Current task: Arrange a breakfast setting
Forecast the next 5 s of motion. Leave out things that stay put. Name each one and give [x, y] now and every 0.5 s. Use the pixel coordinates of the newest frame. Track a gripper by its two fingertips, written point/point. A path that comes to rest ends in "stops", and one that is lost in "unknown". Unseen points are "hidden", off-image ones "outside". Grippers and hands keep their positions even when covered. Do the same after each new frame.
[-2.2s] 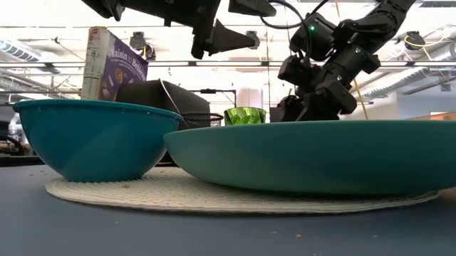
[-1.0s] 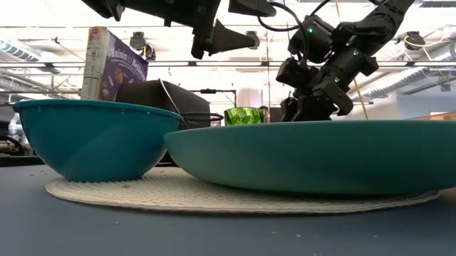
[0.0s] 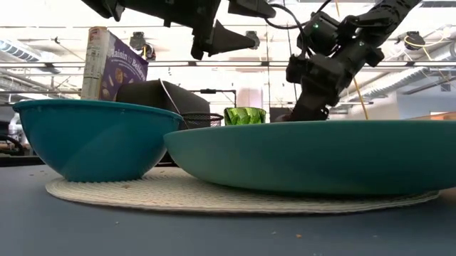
robot's right gripper: [293, 118]/[294, 127] [300, 125]/[303, 136] [299, 123]/[305, 136] [307, 128]/[314, 143] [304, 127]/[311, 142] [304, 127]/[312, 142] [305, 128]/[311, 142] [302, 128]/[312, 146] [303, 126]/[311, 144] stops

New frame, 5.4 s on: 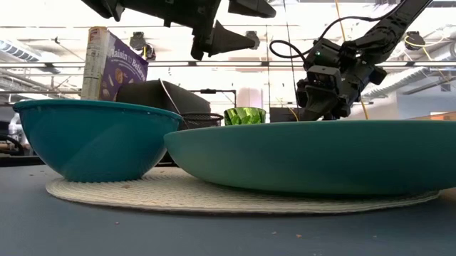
robot's left gripper: [256, 44]/[276, 15] [256, 44]/[276, 15] [256, 44]/[276, 15] [252, 38]/[272, 10] [204, 28]/outside [155, 84]/[185, 60] [168, 110]/[199, 92] [170, 112]/[201, 95] [174, 109]/[196, 96] [179, 106]/[192, 99] [181, 105]/[189, 101]
robot's right gripper: [303, 124]/[310, 142] [303, 123]/[310, 142] [301, 118]/[308, 137] [299, 81]/[302, 102] [303, 56]/[304, 78] stops

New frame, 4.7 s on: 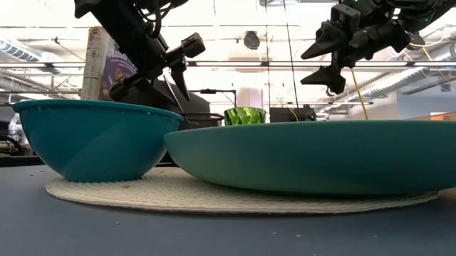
metal spoon: [185, 117] [188, 116] [189, 116] [194, 107] [200, 91] [210, 58] [221, 31] hidden [261, 0] hidden hidden
black mesh utensil holder: [200, 139] [201, 139] [201, 139] [206, 138] [212, 138] [217, 138] stops
robot's left gripper: [180, 106]/[190, 100] [182, 105]/[187, 102] [184, 103]/[185, 103] [186, 97]/[186, 96] [192, 72]/[192, 72] [191, 43]/[192, 42] outside outside outside outside outside
robot's right gripper: [303, 56]/[304, 78] [303, 56]/[304, 78] [303, 56]/[304, 78] [303, 56]/[304, 78] [303, 56]/[304, 78] [303, 55]/[303, 77] [288, 4]/[282, 31] outside/[261, 3] outside outside outside/[259, 8]

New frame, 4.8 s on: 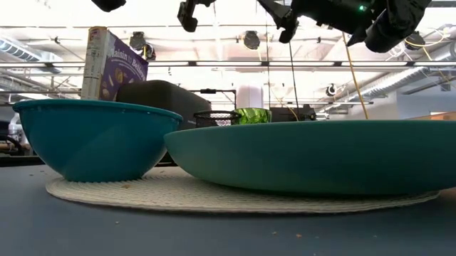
metal spoon: hidden [259, 0] [260, 0] [261, 1] [262, 4] [268, 8] [277, 19] [282, 28] [264, 19] [256, 23] [255, 31]
robot's left gripper: outside outside outside outside outside [248, 33]/[257, 16] [256, 26]/[263, 4] [255, 19]/outside [254, 27]/[262, 6] [251, 45]/[260, 24] [254, 38]/[255, 36]
robot's right gripper: outside/[261, 1] outside/[260, 8] outside/[260, 2] outside/[260, 2] [259, 2]/[258, 8] [258, 11]/[258, 16] [276, 25]/[276, 29] [271, 27]/[271, 32] [254, 20]/[254, 25] [247, 23]/[246, 29] [246, 32]/[246, 37]

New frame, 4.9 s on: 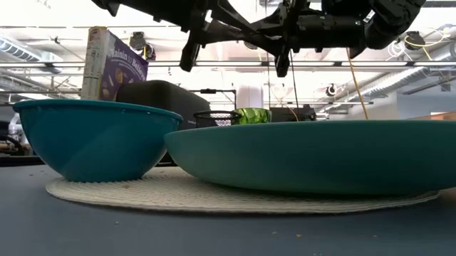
metal spoon: [255, 30] [254, 33] [254, 35] [247, 20] [187, 3] [118, 22] [89, 58] [56, 94] hidden hidden hidden
robot's left gripper: [254, 39]/[256, 33] [254, 39]/[254, 38] [253, 40]/[254, 40] [246, 26]/[247, 25] [188, 0]/outside [103, 22]/[104, 21] [63, 53]/[64, 52] [24, 97]/[25, 97] [19, 122]/[20, 122] [18, 166]/[20, 166] [20, 170]/[23, 170]
robot's right gripper: [246, 30]/[246, 36] [246, 32]/[246, 37] [247, 22]/[246, 36] [265, 1]/[261, 22] [287, 1]/[281, 20] stops

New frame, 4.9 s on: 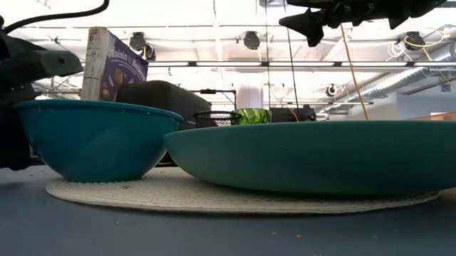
robot's left gripper: [21, 170]/[22, 170] [14, 172]/[19, 171] [8, 173]/[23, 171] outside/[4, 148] [20, 61]/[23, 50] outside outside outside [114, 7]/[114, 7] [107, 28]/[107, 28] [113, 46]/[113, 46]
robot's right gripper: [289, 2]/[282, 21] [289, 2]/[282, 21] [289, 2]/[282, 21] [289, 2]/[282, 21] [289, 2]/[282, 21] outside/[291, 4] outside stops

